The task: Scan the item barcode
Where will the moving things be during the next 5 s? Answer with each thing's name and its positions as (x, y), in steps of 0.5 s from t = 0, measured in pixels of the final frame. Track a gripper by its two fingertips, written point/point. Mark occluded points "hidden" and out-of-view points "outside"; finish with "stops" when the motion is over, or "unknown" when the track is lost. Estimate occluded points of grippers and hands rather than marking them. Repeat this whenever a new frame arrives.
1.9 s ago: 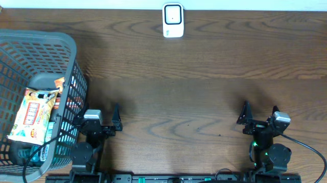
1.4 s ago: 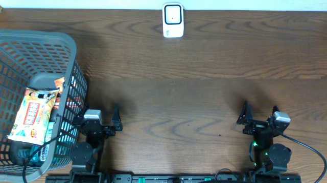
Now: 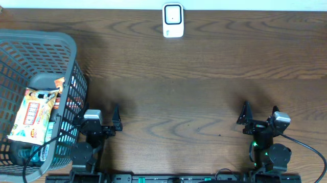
robot's left gripper: (89, 104)/(116, 104) (89, 104)/(116, 104) (89, 104)/(116, 104) (89, 104)/(116, 104) (89, 104)/(116, 104) (89, 104)/(116, 104) (89, 104)/(116, 104) (96, 102)/(122, 106) (93, 85)/(121, 90) (72, 68)/(106, 66) (11, 112)/(18, 78)

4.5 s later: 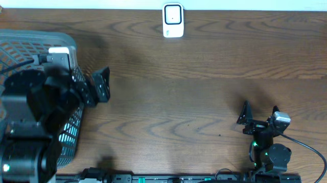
yellow snack bag: hidden (33, 115) (33, 115) (33, 115) (33, 115) (31, 116) (28, 105) (37, 122) (37, 122) (37, 122) hidden
robot's left gripper: (72, 68)/(106, 66) (11, 112)/(18, 78) (35, 122)/(18, 97) (50, 118)/(33, 98) (52, 123)/(35, 106) (35, 113)/(34, 113) (6, 96)/(6, 95) (24, 117)/(16, 89) (47, 131)/(44, 105) (50, 138)/(48, 112) (51, 122)/(51, 116)

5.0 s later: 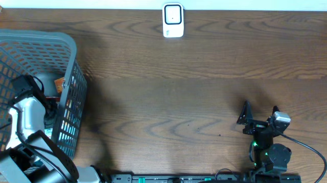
yellow snack bag: hidden (31, 112) (28, 88) (50, 61) (142, 56) (171, 79) (189, 93) stops
robot's left gripper: (51, 122)/(51, 116) (43, 110)/(43, 109) (17, 90)/(16, 88) (42, 52)/(42, 51) (162, 61)/(163, 61) (185, 87)/(185, 87) (182, 94)/(199, 94) (141, 58)/(169, 56) (31, 91)/(49, 63) (36, 134)/(39, 109) (56, 135)/(59, 117)

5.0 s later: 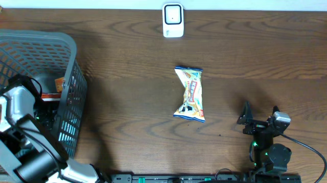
light teal wipes packet: (48, 132) (47, 128) (40, 111) (37, 76) (112, 74) (157, 91) (166, 99) (170, 102) stops
robot's left gripper: (56, 135)/(59, 117) (58, 132)/(58, 131) (35, 109)/(35, 108) (30, 66)/(31, 64) (125, 69)/(127, 68) (156, 94)/(158, 93) (152, 101)/(171, 99) (124, 47)/(154, 43) (23, 93)/(40, 63) (33, 116)/(35, 89) (55, 116)/(60, 94)

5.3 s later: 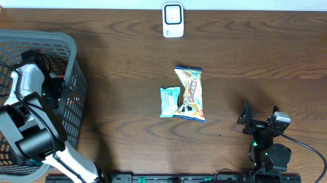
red snack bar: (58, 99) (59, 101) (41, 99) (66, 83) (92, 66) (154, 87) (150, 97) stops
robot's left gripper: (57, 113)/(62, 93) (61, 104)/(61, 104) (33, 98)/(33, 97) (18, 75)/(18, 74) (101, 64)/(102, 64) (155, 85)/(156, 85) (144, 99)/(158, 97) (104, 61)/(134, 54) (20, 115)/(40, 86) (35, 154)/(42, 126) (46, 168)/(47, 142)

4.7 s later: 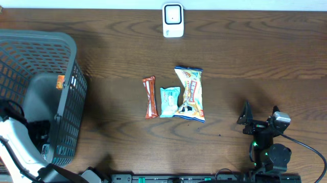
blue mouthwash bottle: (41, 152) hidden hidden hidden hidden (41, 135) (40, 132) (36, 126) (25, 107) (50, 83) (116, 74)
robot's left gripper: (40, 164)/(45, 137) (50, 168)/(51, 143) (53, 166)/(52, 141) (53, 149)/(55, 126) (51, 146)/(55, 121) (49, 145)/(55, 120) (44, 136)/(48, 123) (49, 138)/(53, 123) (20, 116)/(22, 98) (46, 82)/(49, 67) (115, 75)/(126, 64)

